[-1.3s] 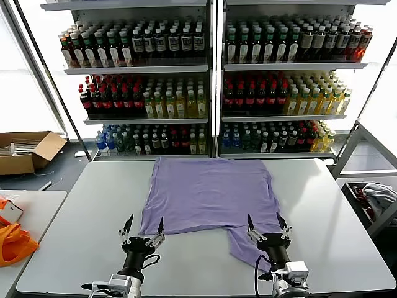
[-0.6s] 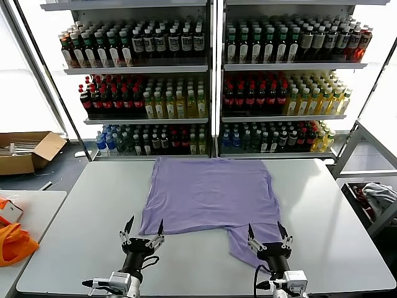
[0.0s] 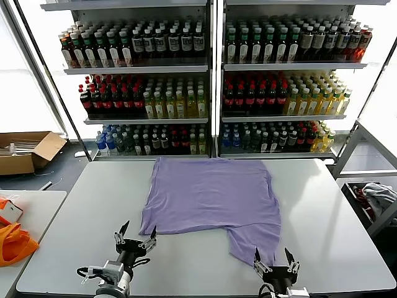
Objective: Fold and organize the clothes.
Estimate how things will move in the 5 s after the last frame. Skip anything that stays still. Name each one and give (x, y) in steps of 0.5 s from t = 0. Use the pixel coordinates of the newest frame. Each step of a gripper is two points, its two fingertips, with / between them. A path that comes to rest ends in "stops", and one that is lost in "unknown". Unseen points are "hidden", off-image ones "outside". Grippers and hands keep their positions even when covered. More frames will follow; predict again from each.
purple T-shirt: (215, 198) (215, 198) (215, 198) (215, 198) (216, 198) (215, 197) (214, 194) (213, 190) (212, 186) stops
robot's left gripper: (129, 222)/(154, 226) (134, 223)/(158, 227) (132, 222)/(156, 225) (135, 224)/(158, 227) (141, 229)/(152, 231) (150, 232)/(151, 232) (152, 218)/(154, 218) (149, 203)/(151, 203) (154, 195)/(155, 196) (155, 193)/(156, 193) (147, 189)/(156, 190)
robot's right gripper: (284, 252)/(256, 251) (281, 257)/(254, 256) (280, 262)/(252, 260) (276, 264)/(254, 262) (265, 264)/(260, 264) (261, 256)/(259, 256) (271, 226)/(269, 226) (271, 200)/(269, 200) (262, 189)/(260, 189) (257, 185)/(256, 185) (260, 182)/(249, 181)

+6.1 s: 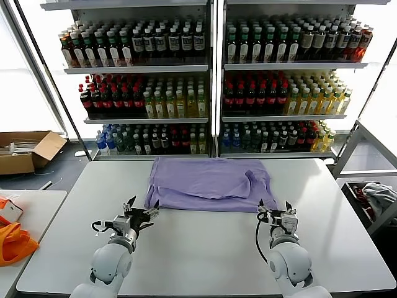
purple T-shirt: (211, 184) (211, 184) (212, 185) (213, 188) (214, 192) (220, 210) (220, 218) (221, 225) (221, 230) stops
robot's left gripper: (136, 197)/(158, 200) (137, 197)/(159, 200) (141, 201)/(155, 203) (151, 208)/(153, 208) (150, 211)/(151, 211) (146, 230)/(148, 230) (145, 250)/(146, 250) (143, 251)/(153, 253) (134, 218)/(160, 224) (147, 198)/(170, 207) (142, 190)/(163, 196)
robot's right gripper: (289, 204)/(265, 201) (288, 207)/(265, 204) (281, 211)/(267, 209) (273, 214)/(271, 214) (278, 215)/(276, 215) (289, 248)/(287, 247) (297, 260)/(295, 259) (309, 254)/(292, 251) (304, 204)/(276, 206) (285, 175)/(262, 181) (273, 168)/(252, 172)

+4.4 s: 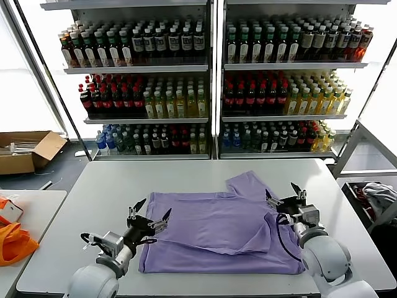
purple T-shirt: (221, 230) (221, 230) (221, 230) (221, 230) (221, 230) (221, 230) (221, 230) (221, 230) (221, 230) (220, 235) (219, 242)
robot's left gripper: (146, 200)/(169, 209) (144, 191)/(165, 198) (141, 191)/(161, 196) (141, 190)/(160, 195) (144, 192)/(164, 196) (150, 197)/(164, 200) (159, 200)/(161, 201) (159, 194)/(160, 195) (155, 192)/(156, 193) (151, 199)/(153, 199) (154, 216)/(155, 216)
robot's right gripper: (288, 179)/(264, 185) (276, 168)/(255, 172) (266, 167)/(246, 170) (263, 170)/(244, 172) (263, 174)/(244, 176) (262, 180)/(250, 181) (257, 184)/(256, 184) (257, 177)/(255, 177) (259, 169)/(258, 169) (272, 182)/(270, 182) (279, 207)/(277, 207)

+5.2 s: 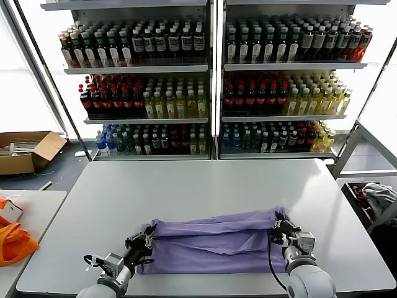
purple T-shirt: (219, 244) (218, 246) (218, 246) (215, 247) (215, 247) (215, 247) (215, 247) (210, 247) (148, 239) (128, 238) (138, 238)
robot's left gripper: (154, 223)/(155, 224) (153, 234)/(154, 235) (149, 231)/(153, 232) (137, 220)/(157, 225) (120, 231)/(146, 232) (125, 238)/(151, 238) (136, 244)/(147, 243) (137, 240)/(138, 240) (82, 220)/(83, 220) (58, 209)/(60, 209) (129, 217)/(130, 217)
robot's right gripper: (278, 214)/(276, 214) (277, 225)/(275, 225) (280, 229)/(274, 229) (288, 217)/(265, 217) (285, 206)/(259, 207) (280, 204)/(254, 206) (280, 203)/(254, 204) (281, 201)/(256, 202) (281, 197)/(255, 199) (281, 199)/(255, 201) (288, 205)/(260, 205)

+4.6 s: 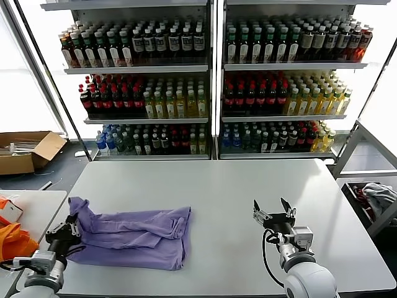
purple T-shirt: (127, 238) (140, 238) (151, 239) (153, 239) (153, 239) (153, 239) (153, 239) (153, 239) (149, 238) (127, 233) (106, 228)
robot's left gripper: (73, 211)/(75, 211) (138, 216)/(139, 216) (168, 216)/(170, 217) (182, 224)/(191, 227) (173, 213)/(195, 215) (110, 214)/(135, 213) (105, 226)/(129, 224) (112, 231)/(135, 229) (124, 233)/(136, 232) (121, 228)/(123, 228) (90, 220)/(91, 219)
robot's right gripper: (283, 200)/(256, 201) (288, 207)/(261, 207) (288, 216)/(261, 216) (283, 219)/(256, 219) (271, 218)/(244, 220) (260, 215)/(235, 217) (260, 216)/(234, 219) (260, 216)/(234, 218) (260, 214)/(234, 217) (259, 212)/(233, 215) (256, 209)/(230, 212)

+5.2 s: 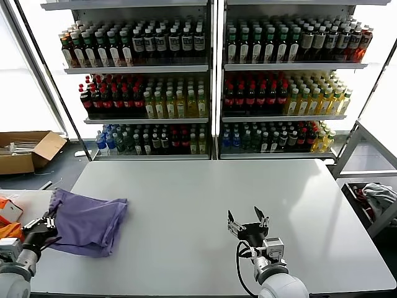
purple T-shirt: (85, 224) (77, 220) (141, 220) (155, 220) (168, 221) (174, 221) (174, 221) (177, 222) (179, 223) (181, 223) (184, 224)
robot's left gripper: (58, 210)/(60, 210) (61, 193)/(63, 193) (169, 207)/(170, 208) (203, 203)/(209, 205) (184, 194)/(204, 198) (139, 191)/(163, 195) (130, 192)/(154, 196) (131, 191)/(154, 196) (150, 189)/(172, 194) (152, 193)/(172, 200) (153, 193)/(174, 198)
robot's right gripper: (255, 208)/(230, 211) (263, 211)/(237, 213) (283, 223)/(256, 222) (284, 228)/(257, 227) (256, 220)/(232, 217) (222, 213)/(204, 208) (213, 218)/(202, 215) (213, 221)/(211, 220) (216, 220)/(214, 220) (217, 218)/(215, 218) (221, 215)/(219, 215)

